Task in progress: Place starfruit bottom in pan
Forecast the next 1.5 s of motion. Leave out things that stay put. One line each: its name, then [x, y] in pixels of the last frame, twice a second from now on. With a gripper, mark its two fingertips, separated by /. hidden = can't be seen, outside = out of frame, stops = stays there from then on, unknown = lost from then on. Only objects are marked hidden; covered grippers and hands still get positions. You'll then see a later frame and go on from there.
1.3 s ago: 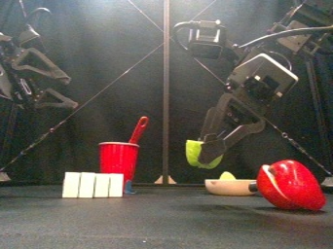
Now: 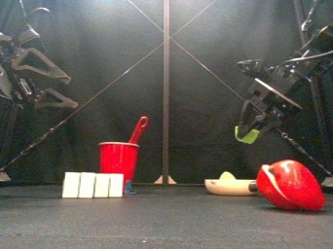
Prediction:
green hollow starfruit piece: [247, 135] [249, 150] [246, 169] [243, 181]
right gripper: [240, 138]/[250, 136] [243, 153]/[252, 150] [241, 166]/[253, 164] [237, 170]/[255, 168]

